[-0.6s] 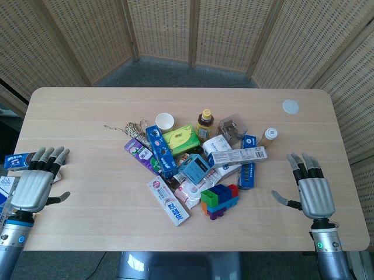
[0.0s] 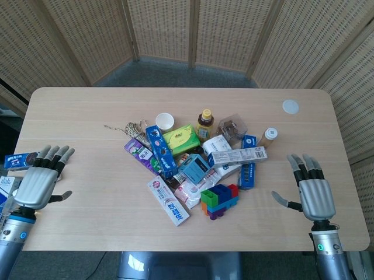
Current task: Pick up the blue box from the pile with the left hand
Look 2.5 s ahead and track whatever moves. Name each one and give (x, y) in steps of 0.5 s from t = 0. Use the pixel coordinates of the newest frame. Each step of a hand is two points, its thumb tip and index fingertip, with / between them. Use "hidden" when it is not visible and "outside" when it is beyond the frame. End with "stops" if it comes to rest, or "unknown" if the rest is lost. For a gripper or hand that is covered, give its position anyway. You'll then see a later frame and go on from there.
blue cookie box: (161, 151) (161, 151) (161, 151) (161, 151) (152, 152) (132, 149)
purple carton: (144, 156) (144, 156) (144, 156) (144, 156) (141, 160) (138, 163)
bundle of striped rope: (137, 134) (137, 134) (137, 134) (137, 134) (130, 139) (125, 143)
left robot hand: (71, 192)/(74, 149) (103, 183)/(115, 144) (137, 175)/(154, 141) (153, 171)/(174, 140) (158, 166)/(173, 144) (142, 162)/(154, 141)
right robot hand: (272, 192)/(288, 155) (275, 192)/(291, 156) (280, 193)/(299, 158) (288, 195)/(308, 159) (291, 194)/(311, 160) (287, 193)/(306, 159)

